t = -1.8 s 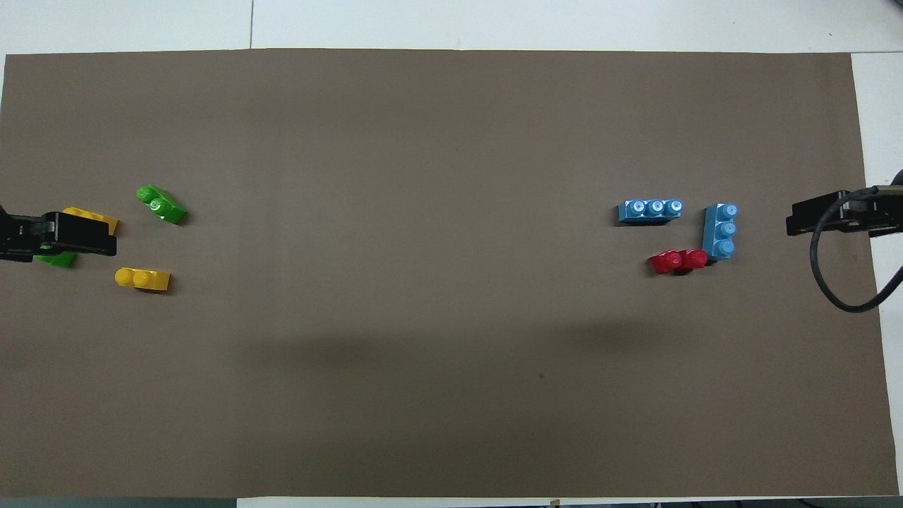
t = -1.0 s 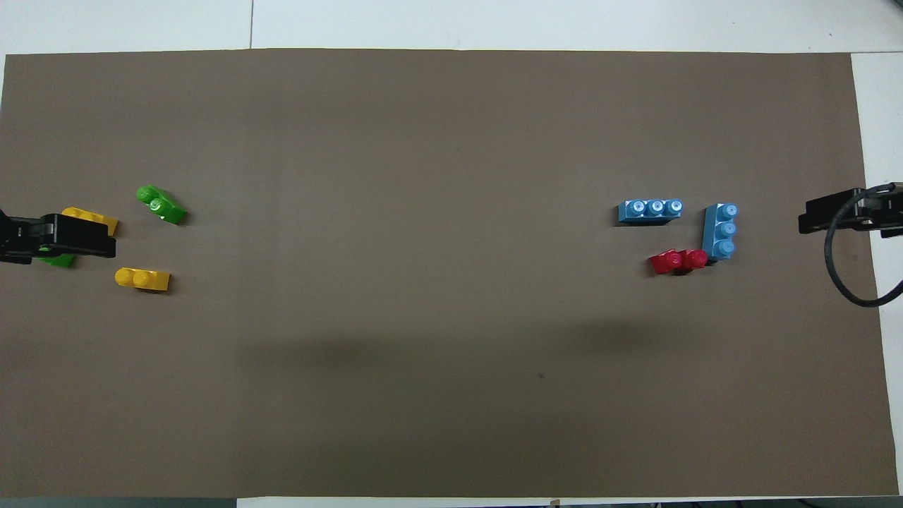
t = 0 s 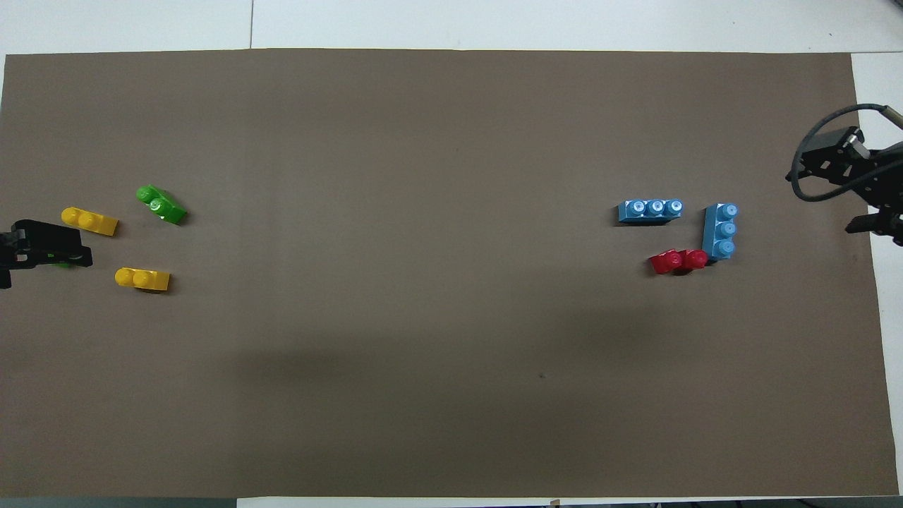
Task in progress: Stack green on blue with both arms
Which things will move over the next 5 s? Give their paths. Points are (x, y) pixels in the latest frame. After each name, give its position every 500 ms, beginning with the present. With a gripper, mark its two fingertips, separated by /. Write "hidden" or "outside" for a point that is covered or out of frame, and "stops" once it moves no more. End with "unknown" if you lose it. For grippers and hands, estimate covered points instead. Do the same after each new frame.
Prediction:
robot's left gripper: (81, 256)/(5, 278) (95, 246)/(28, 281) (106, 228)/(49, 267) (131, 206)/(85, 245) (143, 190)/(104, 231) (155, 177)/(120, 217) (154, 172)/(123, 213) (165, 180)/(138, 221) (161, 179)/(134, 220) (161, 183)/(140, 216) (159, 192)/(148, 210)
robot's right gripper: (847, 222)/(792, 173) (779, 216)/(756, 156) (733, 208)/(723, 151) (711, 218)/(704, 164) (695, 224)/(692, 172) (687, 233)/(686, 182) (681, 234)/(684, 185) (673, 236)/(677, 188) (667, 238)/(671, 190) stops

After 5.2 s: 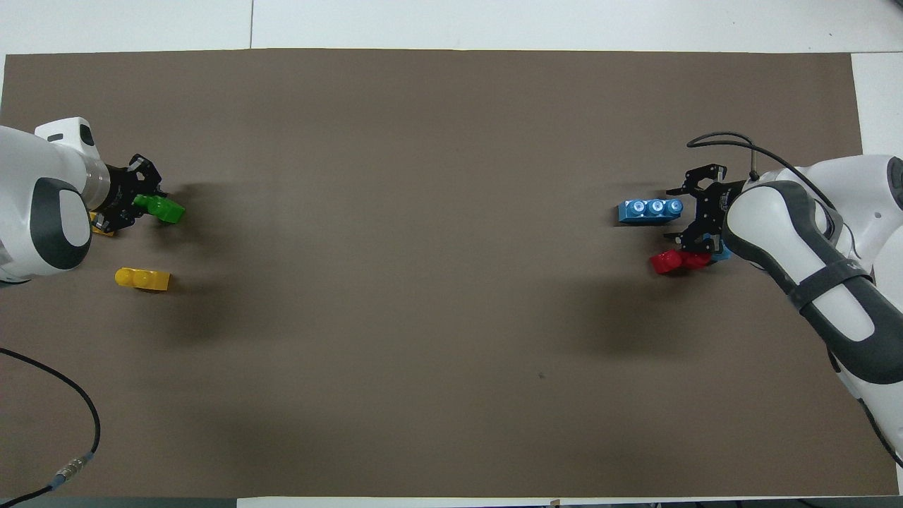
green brick: (159, 209) (160, 205) (155, 205) (170, 205) (179, 206) (220, 206) (288, 220) (349, 238) (395, 264) (423, 279) (434, 281)
blue brick: (650, 212) (651, 212) (652, 212) (649, 204) (626, 197) (536, 209) (494, 247) (471, 274) (465, 281) stops
robot's left gripper: (158, 192)/(149, 207) (160, 188)/(150, 203) (154, 189)/(143, 205) (172, 191)/(162, 208) (175, 193)/(168, 213) (212, 193)/(209, 214) (279, 206)/(278, 227) (347, 231)/(348, 252) (388, 255)/(389, 276) (416, 270)/(419, 290) (425, 268)/(427, 287)
robot's right gripper: (667, 233)/(669, 194) (666, 227)/(667, 199) (665, 222)/(666, 204) (664, 214)/(665, 196) (643, 205)/(641, 186) (549, 219)/(548, 198) (505, 263)/(503, 243) (489, 282)/(488, 263) (484, 289)/(483, 270) stops

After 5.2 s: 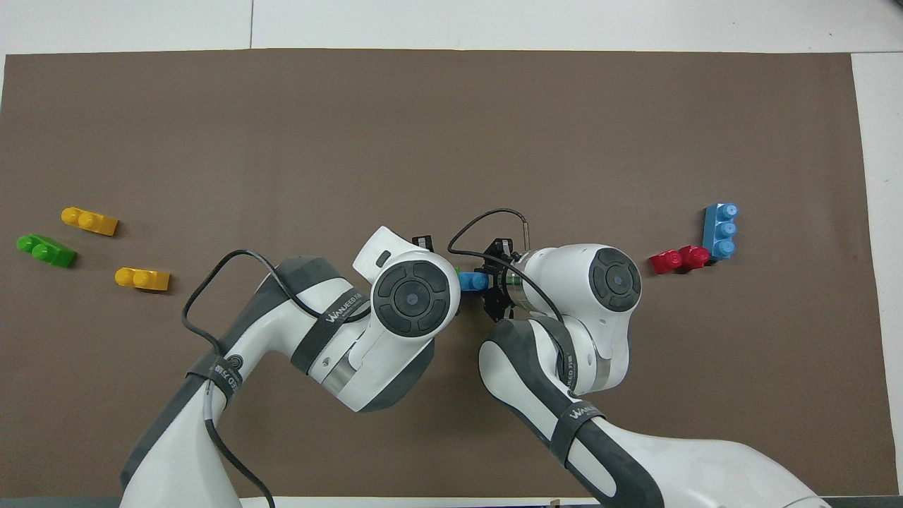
robot's left gripper: (430, 268)/(432, 287) (438, 272)/(441, 291) (439, 271)/(441, 290) (441, 271)/(442, 289) (440, 255)/(443, 304) (420, 245)/(420, 300) (388, 228)/(383, 285) (323, 203)/(310, 262) (236, 179)/(212, 240) (180, 183)/(135, 239) (147, 207)/(79, 241)
robot's right gripper: (479, 290)/(479, 271) (479, 290)/(479, 271) (479, 290)/(479, 271) (479, 290)/(479, 272) (479, 290)/(479, 272) (485, 301)/(485, 262) (495, 298)/(496, 254) (521, 285)/(525, 238) (593, 257)/(580, 203) (705, 236)/(658, 197) (786, 251)/(717, 243)

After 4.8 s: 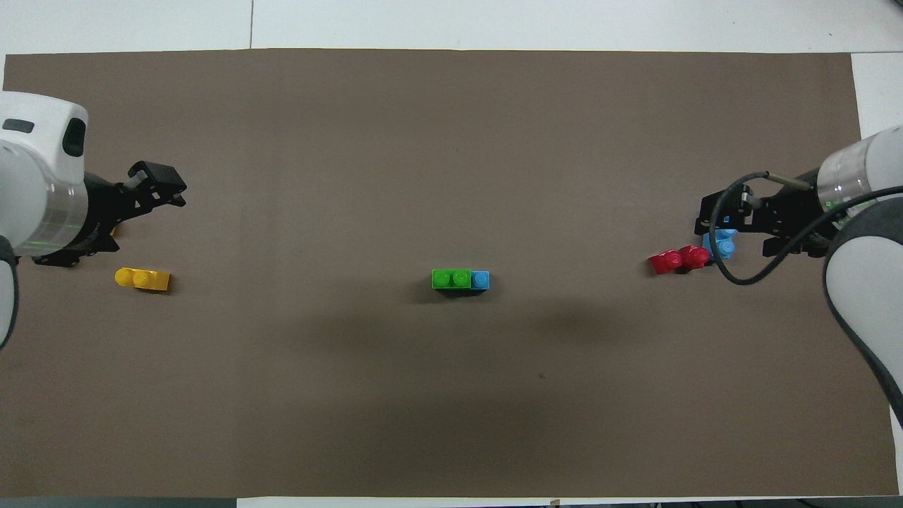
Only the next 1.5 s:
robot's left gripper: (174, 197)/(112, 239) (115, 221)/(40, 239) (110, 237)/(34, 240) (113, 234)/(38, 234)
robot's right gripper: (762, 247)/(699, 227) (826, 242)/(755, 241) (860, 235)/(783, 239) (862, 230)/(785, 234)

